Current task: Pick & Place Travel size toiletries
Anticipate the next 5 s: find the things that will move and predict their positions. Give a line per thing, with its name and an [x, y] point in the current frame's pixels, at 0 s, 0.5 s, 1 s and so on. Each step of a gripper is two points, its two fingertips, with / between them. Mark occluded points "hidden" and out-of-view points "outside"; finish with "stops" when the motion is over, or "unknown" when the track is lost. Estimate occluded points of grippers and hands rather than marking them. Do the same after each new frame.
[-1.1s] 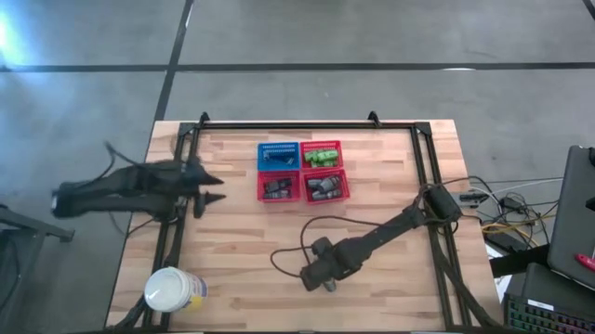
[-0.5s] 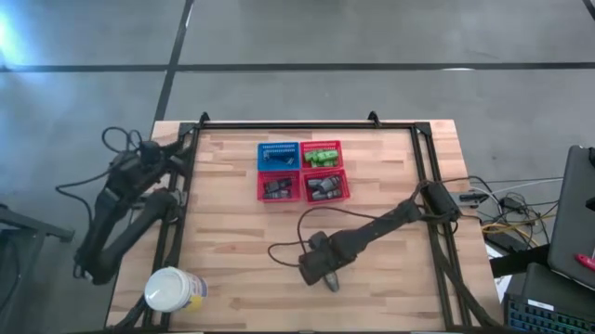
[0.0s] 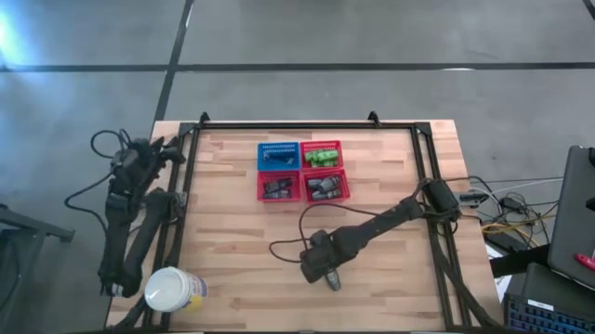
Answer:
grey travel-size bottle: [331, 277] [326, 238] [329, 217] [333, 195] [336, 173] [333, 173] stops
robot's left gripper: [165, 139]/[178, 138] [175, 157]/[187, 154] [172, 162]/[184, 159] [168, 161]/[180, 158] [132, 150]/[147, 146] [126, 144]/[142, 141] [128, 139]/[143, 133] stops
robot's right gripper: [320, 269]/[329, 264] [317, 230]/[327, 226] [316, 189]/[323, 180] [320, 178]/[324, 169] [321, 173]/[326, 164] [320, 187]/[320, 176] [321, 193]/[319, 182] [309, 187]/[309, 177] [315, 203]/[312, 192] [315, 191]/[312, 179] [320, 195]/[317, 180]

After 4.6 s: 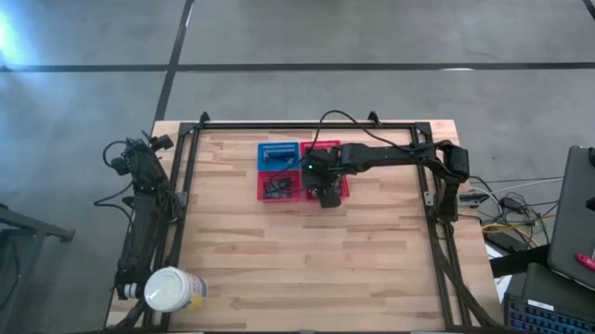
robot's right gripper: [315, 191]/[312, 179] [321, 192]/[318, 176] [305, 189]/[304, 168] [302, 195]/[305, 179] [284, 170]/[286, 158] [346, 135]/[345, 119] [421, 101]/[430, 87] [434, 102]/[448, 93] [447, 109]/[462, 108] [426, 127]/[443, 125] [424, 127]/[444, 126]

